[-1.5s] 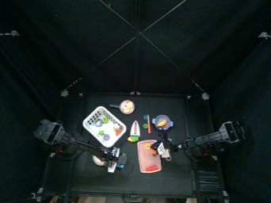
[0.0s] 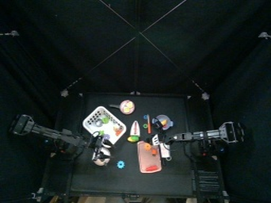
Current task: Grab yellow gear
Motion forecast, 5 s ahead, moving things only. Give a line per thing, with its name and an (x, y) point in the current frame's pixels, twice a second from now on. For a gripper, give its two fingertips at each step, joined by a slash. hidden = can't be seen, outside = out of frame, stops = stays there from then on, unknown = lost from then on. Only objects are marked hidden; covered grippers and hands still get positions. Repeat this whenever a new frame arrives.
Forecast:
right gripper: (145, 142)/(145, 140) (143, 143)/(144, 141) (142, 144)/(142, 143) (145, 140)/(145, 139) (142, 144)/(142, 142) (143, 142)/(143, 141) (144, 141)/(145, 140) (144, 143)/(147, 139) (144, 145)/(150, 138) (144, 148)/(152, 137) (143, 149)/(151, 139)

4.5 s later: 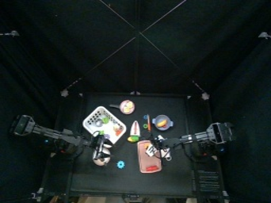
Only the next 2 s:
right gripper: (144, 148)/(152, 137) (143, 149)/(151, 139) (143, 150)/(151, 140) (144, 149)/(150, 141) (145, 149)/(150, 142)

